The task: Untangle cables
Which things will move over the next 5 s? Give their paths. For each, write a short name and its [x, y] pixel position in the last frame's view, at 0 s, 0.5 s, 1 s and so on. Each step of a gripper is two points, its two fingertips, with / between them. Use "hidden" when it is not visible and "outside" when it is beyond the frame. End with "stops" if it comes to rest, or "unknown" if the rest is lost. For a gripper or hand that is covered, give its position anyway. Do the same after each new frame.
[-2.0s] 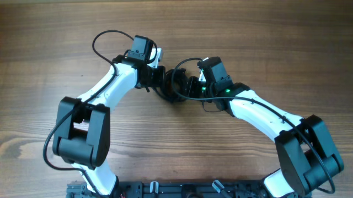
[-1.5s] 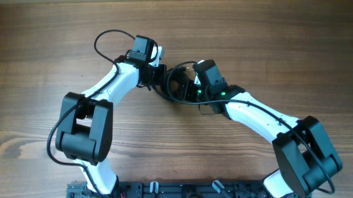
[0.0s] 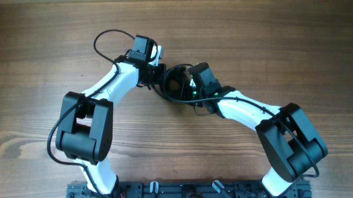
tangled black cable bundle: [175, 84] [175, 84] [175, 85] [175, 85] [175, 84] [178, 83] [185, 85] [185, 84] [187, 83] [190, 85] [193, 87]
robot's left gripper: [164, 77]/[164, 77] [164, 77]/[164, 77] [164, 77]/[164, 77] [164, 77]/[164, 77] [164, 78]/[164, 78] [165, 79]/[165, 79] [164, 80]/[164, 80] [151, 79]/[155, 77] [166, 77]/[169, 76] [174, 79]/[176, 80] [180, 83]/[184, 86]
robot's right gripper: [175, 94]/[177, 95] [170, 97]/[174, 98] [172, 97]/[174, 97] [173, 97]/[173, 97] [178, 95]/[178, 96] [180, 90]/[180, 90] [182, 81]/[182, 81] [188, 82]/[188, 82] [185, 77]/[185, 77] [186, 79]/[186, 80] [185, 81]/[185, 81]

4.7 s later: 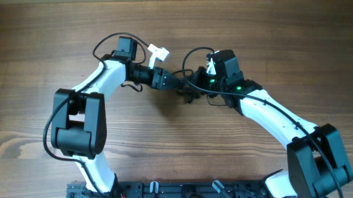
robot's left gripper: [177, 81]/[180, 83] [180, 84]/[183, 86] [180, 83]/[180, 83] [179, 83]/[179, 83] [180, 83]/[180, 83] [184, 85]/[185, 86] [187, 87]/[187, 88] [184, 87]/[185, 88] stops
robot's right gripper: [185, 80]/[185, 80] [184, 81]/[185, 81] [180, 84]/[180, 84] [185, 78]/[187, 80] [186, 77]/[189, 79] [188, 79]/[192, 82] [187, 78]/[192, 82] [187, 82]/[191, 84] [182, 79]/[187, 82] [183, 80]/[188, 82] [180, 80]/[185, 82]

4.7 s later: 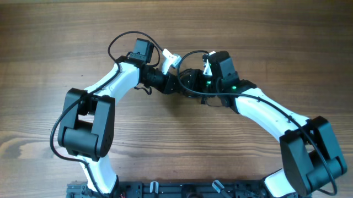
robot's right gripper: [182, 80]/[188, 83] [184, 81]/[184, 82] [191, 81]/[192, 81] [190, 83]/[191, 83] [188, 80]/[188, 80] [183, 81]/[183, 81] [182, 85]/[184, 87] [185, 88]/[190, 91] [190, 86]/[195, 89] [188, 81]/[193, 84] [190, 80]/[196, 83]

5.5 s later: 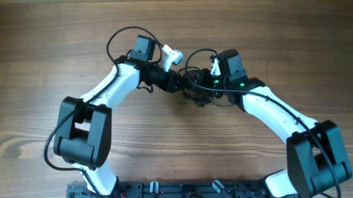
tangled black cable bundle: [196, 86] [196, 86] [197, 85] [197, 84] [197, 84] [197, 83] [197, 82] [196, 81] [190, 79] [182, 79] [182, 82]
robot's left gripper: [181, 82]/[187, 85] [179, 81]/[186, 85] [179, 81]/[185, 85] [175, 79]/[182, 81] [176, 69]/[176, 69] [184, 72]/[187, 71] [188, 72]/[188, 72] [194, 75]/[194, 75] [191, 74]/[191, 74] [186, 72]/[186, 72] [184, 73]/[184, 73]
robot's right gripper: [189, 81]/[195, 84] [191, 80]/[197, 83] [195, 79]/[198, 80] [194, 76]/[198, 79] [194, 76]/[198, 79] [194, 76]/[198, 78] [194, 75]/[198, 78] [195, 76]/[196, 77] [194, 76]/[194, 77] [186, 77]/[186, 78] [187, 79]/[189, 79]

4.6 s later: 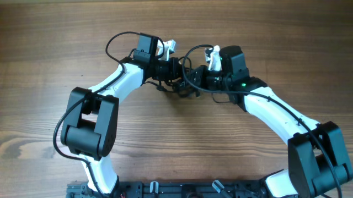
tangled black cable bundle: [181, 79] [183, 83] [185, 86] [187, 89] [189, 92] [187, 92] [186, 93] [185, 92] [188, 89] [191, 87] [191, 87]
robot's left gripper: [186, 72]/[186, 72] [183, 73]/[184, 72] [180, 71]/[181, 71] [180, 71]/[181, 71] [180, 71]/[181, 71] [179, 71]/[181, 71] [179, 71]/[181, 71] [180, 71]/[181, 71] [172, 74]/[175, 74] [182, 81]/[186, 84] [186, 82]/[189, 85]
robot's right gripper: [184, 77]/[185, 77] [187, 80]/[190, 80] [187, 87]/[194, 89] [184, 86]/[189, 87] [190, 82]/[196, 84] [183, 91]/[190, 93] [184, 94]/[189, 95] [189, 93]/[189, 93] [190, 83]/[191, 83] stops

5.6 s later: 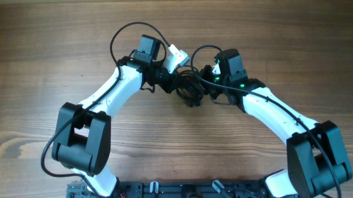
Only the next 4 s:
tangled black cable bundle: [191, 86] [194, 84] [198, 83] [198, 83] [197, 87] [197, 90] [198, 89] [201, 88] [202, 87]
robot's left gripper: [186, 83]/[186, 83] [185, 82]/[185, 82] [182, 81]/[182, 81] [182, 84]/[184, 86] [185, 84]/[188, 87] [184, 84]/[188, 88] [185, 84]/[190, 90] [187, 85]/[190, 88] [183, 80]/[188, 85]
robot's right gripper: [190, 80]/[190, 80] [192, 80]/[192, 80] [195, 79]/[195, 79] [198, 78]/[198, 78] [193, 85]/[193, 85] stops

